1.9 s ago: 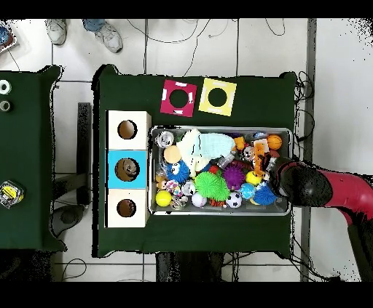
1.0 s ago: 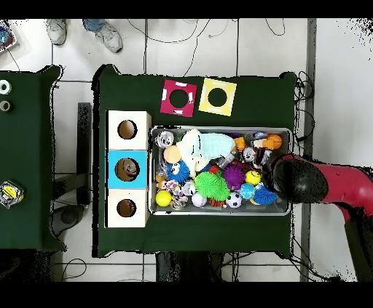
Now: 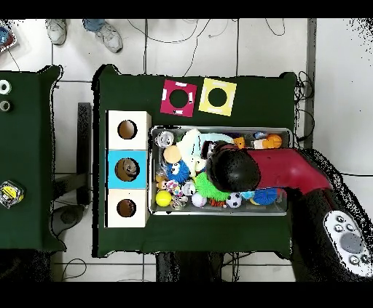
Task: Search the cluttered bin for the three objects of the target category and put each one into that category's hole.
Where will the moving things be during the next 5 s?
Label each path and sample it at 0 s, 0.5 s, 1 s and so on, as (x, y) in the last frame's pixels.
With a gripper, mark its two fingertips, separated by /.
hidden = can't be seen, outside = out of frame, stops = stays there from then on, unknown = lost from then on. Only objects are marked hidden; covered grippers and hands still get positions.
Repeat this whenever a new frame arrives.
light blue cloth: (214, 145) (214, 145) (214, 145) (217, 147) (214, 150) (213, 149) (215, 149) (227, 155) (236, 162) stops
pale yellow cloth: (192, 151) (192, 151) (191, 151) (192, 150) (192, 150) (191, 149) (193, 149) (206, 157) (224, 175) (232, 181) (232, 181)
gripper: (212, 142)/(225, 144) (184, 137)/(196, 139) (189, 142)/(201, 144) (202, 151)/(213, 154) (204, 156)/(214, 159) (202, 149)/(212, 152) (206, 151)/(206, 151) (219, 161)/(219, 161) (250, 177)/(250, 177) (262, 174)/(262, 174) (259, 174)/(259, 174)

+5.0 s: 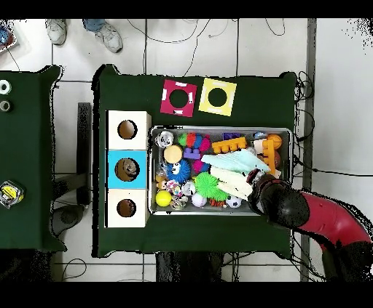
light blue cloth: (238, 162) (244, 161) (256, 163) (257, 163) (254, 160) (250, 158) (249, 159) (250, 161) stops
pale yellow cloth: (232, 181) (241, 182) (253, 182) (254, 182) (249, 182) (244, 182) (241, 183) (240, 186) stops
gripper: (259, 174)/(259, 174) (269, 170)/(269, 170) (281, 174)/(281, 174) (283, 174)/(283, 174) (273, 162)/(273, 162) (255, 157)/(255, 157) (250, 162)/(250, 162) (249, 170)/(260, 173) (251, 170)/(262, 173) (251, 168)/(262, 172) (228, 167)/(240, 171)

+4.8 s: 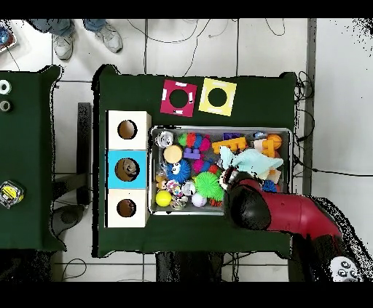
gripper: (238, 167)/(250, 171) (216, 165)/(229, 170) (210, 160)/(223, 165) (205, 160)/(215, 169) (237, 174)/(242, 185) (273, 184)/(275, 197) (260, 168)/(262, 181) (240, 157)/(244, 170) (218, 151)/(222, 163) (183, 147)/(189, 158) (162, 146)/(168, 156)

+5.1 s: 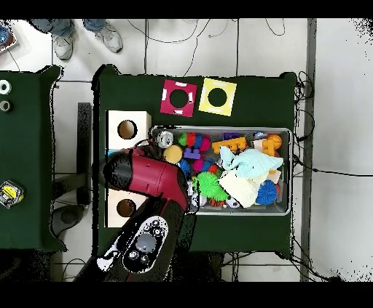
gripper: (161, 145)/(167, 156) (162, 137)/(168, 147) (170, 146)/(176, 156) (183, 159)/(188, 169) (184, 164)/(188, 175) (166, 166)/(171, 176) (154, 170)/(160, 180) (155, 172)/(162, 181) (158, 171)/(164, 179) (167, 182)/(173, 191) (174, 185)/(180, 194)

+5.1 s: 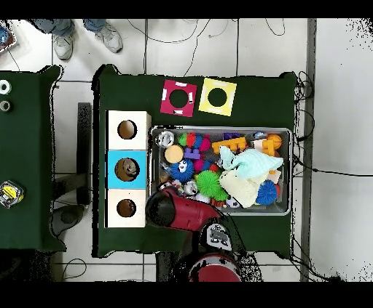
blue spiky ball with eyes: (182, 170) (181, 170) (181, 170) (181, 170) (186, 169) (187, 168) (188, 168) (189, 168) (192, 166) stops
gripper: (174, 185)/(180, 193) (171, 182)/(176, 191) (163, 171)/(169, 180) (162, 167)/(168, 176) (163, 165)/(169, 173) (163, 164)/(169, 173) (164, 165)/(170, 173) (166, 166)/(172, 174) (172, 173)/(179, 180) stops

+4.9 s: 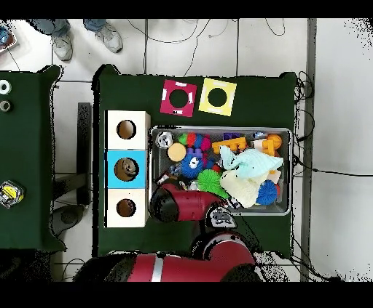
small brown plush toy: hidden hidden hidden hidden hidden (169, 182) (170, 184) (170, 185) (170, 185) (173, 186) (177, 187)
gripper: (171, 173)/(179, 180) (171, 173)/(178, 180) (171, 173)/(178, 180) (171, 173)/(178, 180) (170, 174)/(178, 180) (166, 178)/(175, 184) (167, 182)/(176, 188) (169, 184)/(177, 189) (168, 185)/(177, 191) (170, 188)/(179, 193) (177, 191)/(177, 191)

